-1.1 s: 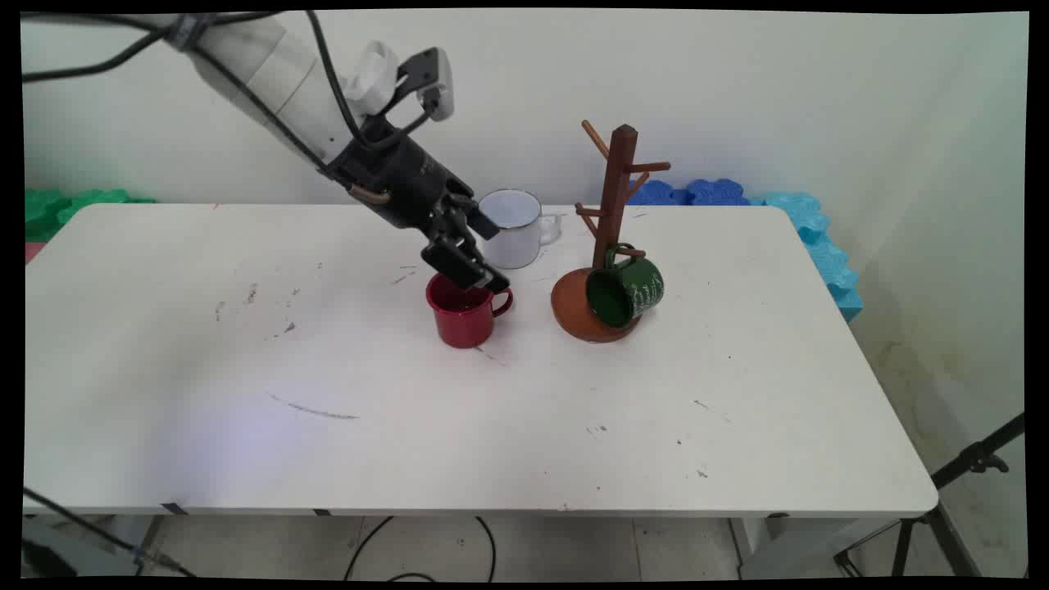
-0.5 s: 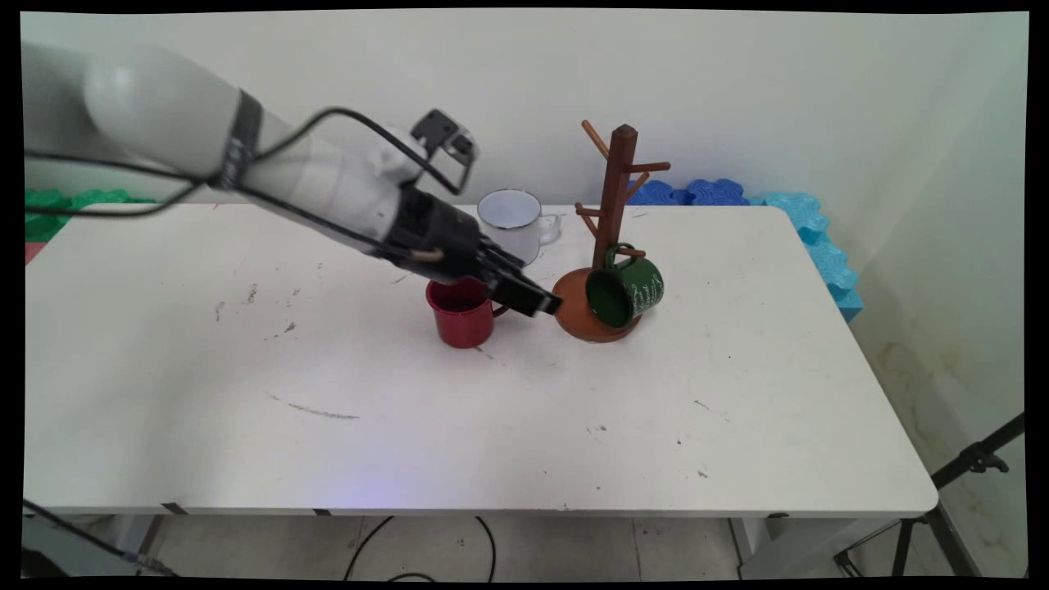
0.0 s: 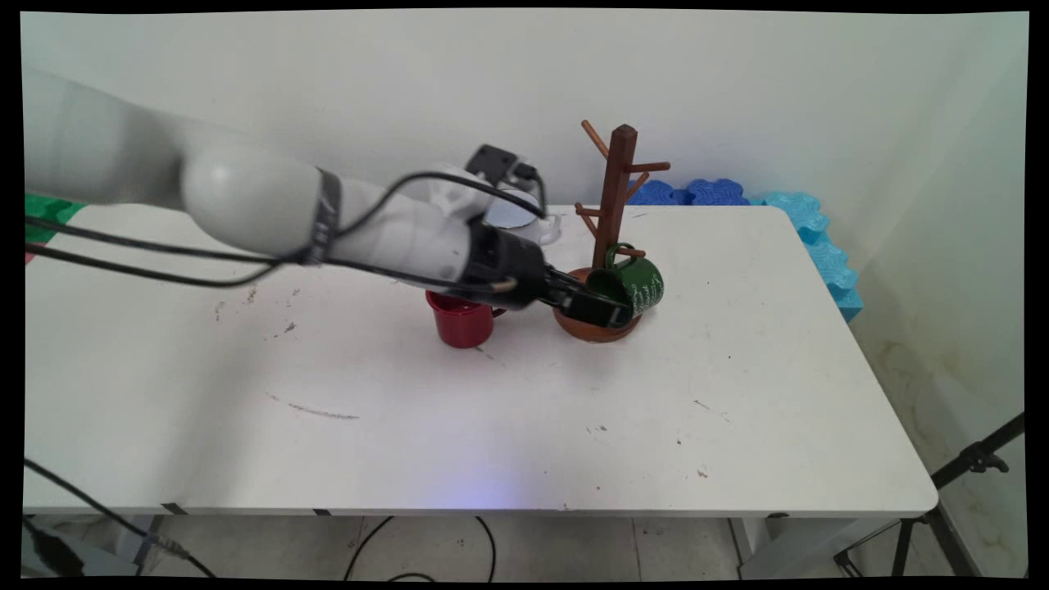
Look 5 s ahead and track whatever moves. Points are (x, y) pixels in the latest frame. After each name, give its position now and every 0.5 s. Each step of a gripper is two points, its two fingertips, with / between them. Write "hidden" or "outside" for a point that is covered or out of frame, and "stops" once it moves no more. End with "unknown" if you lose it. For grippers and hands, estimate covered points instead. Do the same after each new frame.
green mug with white lettering: (624, 288) (624, 288) (624, 288) (624, 288) (630, 288) (645, 289) (659, 291) (667, 296) (661, 300) (631, 310) (583, 332)
black robot gripper: (624, 316)/(584, 282) (649, 315)/(619, 284) (667, 320)/(628, 290) (675, 321)/(633, 293) (674, 319)/(639, 295) (669, 317)/(651, 300) (674, 320)/(664, 305) (682, 323)/(672, 309) (673, 328)/(665, 315) (637, 340)/(632, 327) (579, 364)/(579, 348)

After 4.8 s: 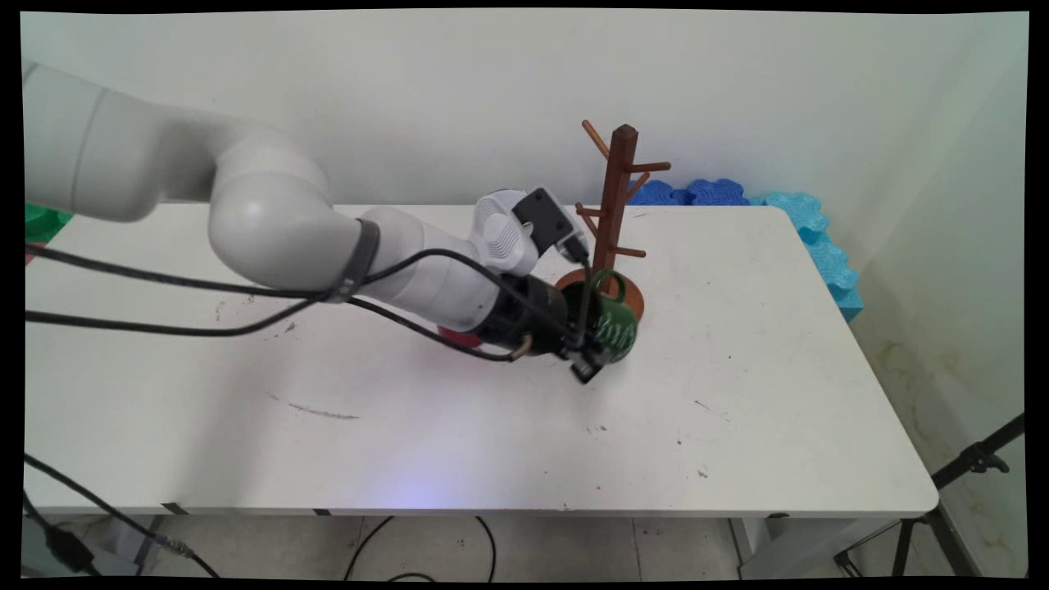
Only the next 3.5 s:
green mug with white lettering: (598, 323) (560, 346) (527, 343) (496, 338) (490, 348) (491, 358) (493, 364) (494, 367)
black robot gripper: (598, 354)/(597, 339) (551, 379)/(552, 362) (517, 373)/(518, 356) (487, 366)/(487, 350) (483, 376)/(483, 360) (485, 386)/(485, 370) stops

